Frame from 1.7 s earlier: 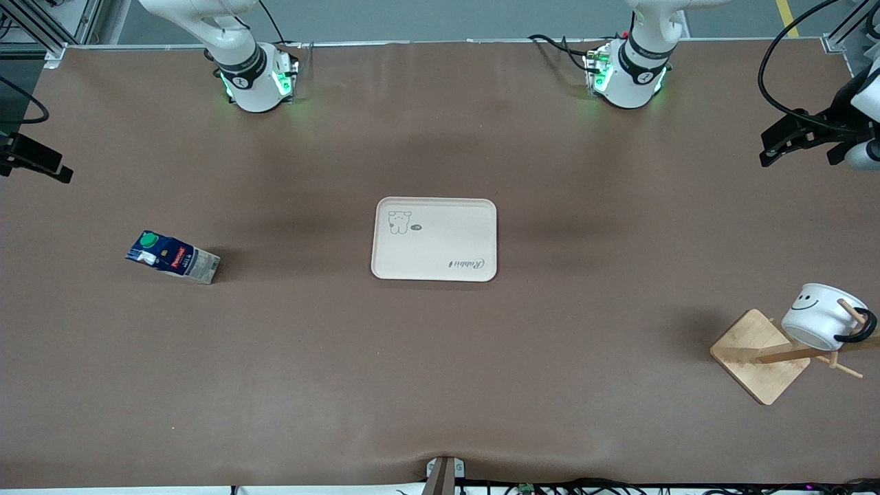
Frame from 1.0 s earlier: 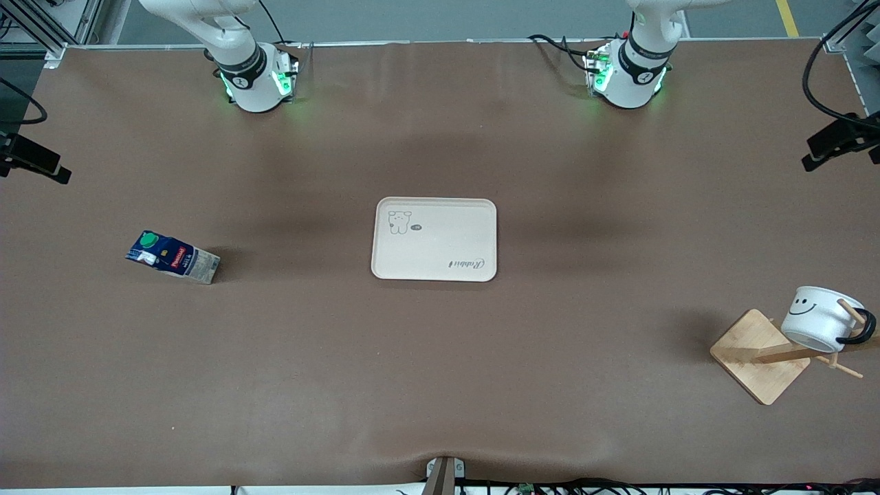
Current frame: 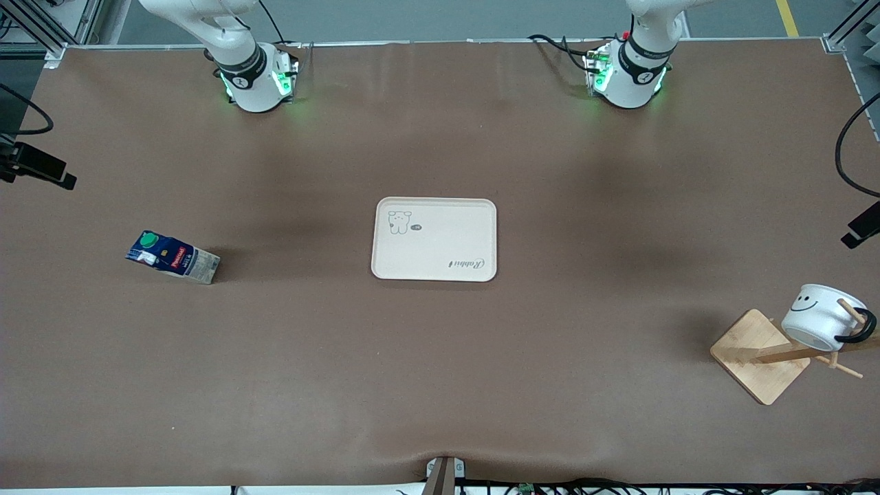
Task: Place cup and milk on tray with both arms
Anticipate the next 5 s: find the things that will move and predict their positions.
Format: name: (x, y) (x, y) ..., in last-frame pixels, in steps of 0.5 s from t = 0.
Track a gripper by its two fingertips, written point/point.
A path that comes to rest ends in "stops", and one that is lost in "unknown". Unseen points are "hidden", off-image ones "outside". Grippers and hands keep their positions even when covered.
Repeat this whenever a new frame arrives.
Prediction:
white smiley mug: (824, 316) (824, 316) (824, 317) (824, 317) (824, 318) (825, 320) (826, 322) (820, 312) (808, 300) (791, 285) (750, 278)
robot's left gripper: (849, 243)/outside (831, 260)/(874, 256) (822, 271)/(865, 273) (806, 284)/(841, 288) (806, 294)/(834, 300) (809, 306)/(825, 309) (803, 310)/(807, 311) (800, 306)/(803, 307) (791, 289)/(795, 290) (774, 273)/(777, 274) (734, 269)/(737, 269)
robot's right gripper: (17, 177)/(72, 184) (19, 179)/(73, 186) (19, 179)/(73, 186) (19, 180)/(74, 187) (20, 181)/(75, 188) (20, 182)/(75, 189) (23, 184)/(77, 191) (25, 185)/(79, 191) (36, 192)/(89, 199) (43, 207)/(95, 213) (53, 216)/(106, 221)

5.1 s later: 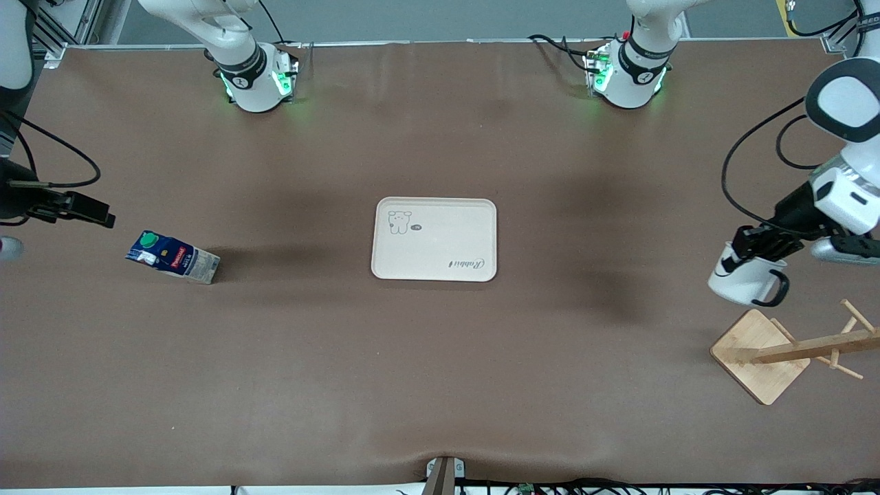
white smiley mug: (745, 278) (683, 275) (583, 259) hidden hidden (469, 214) (471, 215) hidden hidden (477, 216) (477, 216)
blue milk carton: (173, 257) (173, 257) (173, 257) (173, 257) (173, 257) (175, 251) (179, 240) (219, 238) (270, 239) (322, 239) (372, 231)
robot's left gripper: (727, 268)/(730, 268) (663, 264)/(667, 263) (566, 248)/(569, 248) (499, 228)/(502, 227) (463, 218)/(466, 217) (456, 218)/(459, 217) (455, 215)/(458, 214) (460, 216)/(463, 215) (446, 224)/(471, 217) (446, 239)/(481, 228) (516, 265)/(554, 247)
robot's right gripper: (57, 217)/(110, 222) (89, 229)/(138, 234) (86, 227)/(129, 235) (118, 237)/(153, 247) (129, 248)/(163, 258) (144, 243)/(167, 251) (139, 225)/(161, 230) (180, 230)/(205, 232) (245, 230)/(270, 231) (297, 234)/(322, 234) (358, 223)/(383, 223)

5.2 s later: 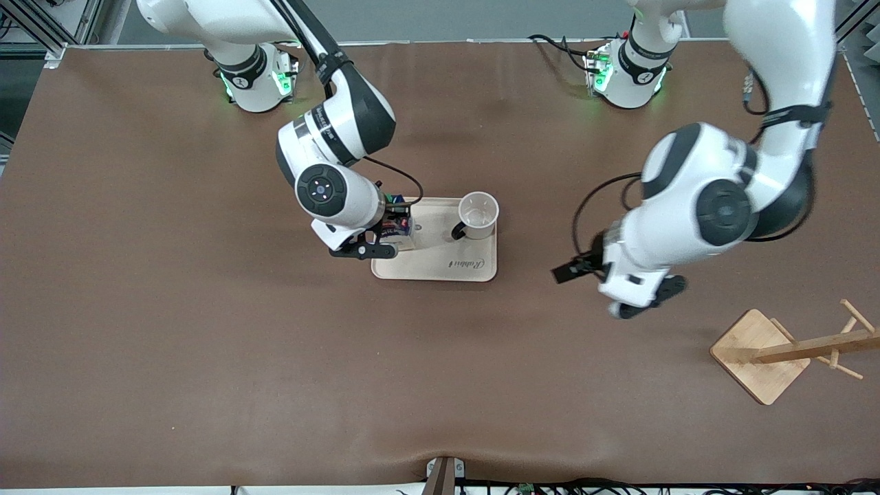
robot's left gripper: (559, 273)/(597, 254) (668, 261)/(716, 246) (738, 222)/(796, 209) (767, 196)/(833, 185) (772, 172)/(835, 165) (748, 151)/(809, 146) stops
robot's right gripper: (375, 214)/(399, 215) (377, 212)/(403, 214) (368, 212)/(407, 214) (363, 202)/(404, 206) (313, 207)/(356, 216) (289, 202)/(334, 213) (244, 202)/(290, 215) (205, 178)/(256, 183) (149, 157)/(206, 160) (57, 164)/(120, 157) (1, 177)/(65, 168)

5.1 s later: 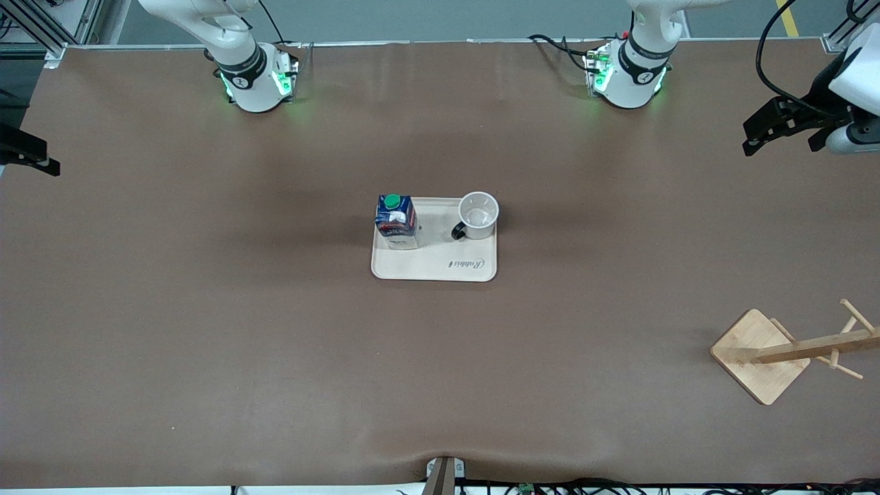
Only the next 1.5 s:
robot's right gripper: outside/(56, 170) outside/(51, 162) outside/(44, 152) outside/(47, 153)

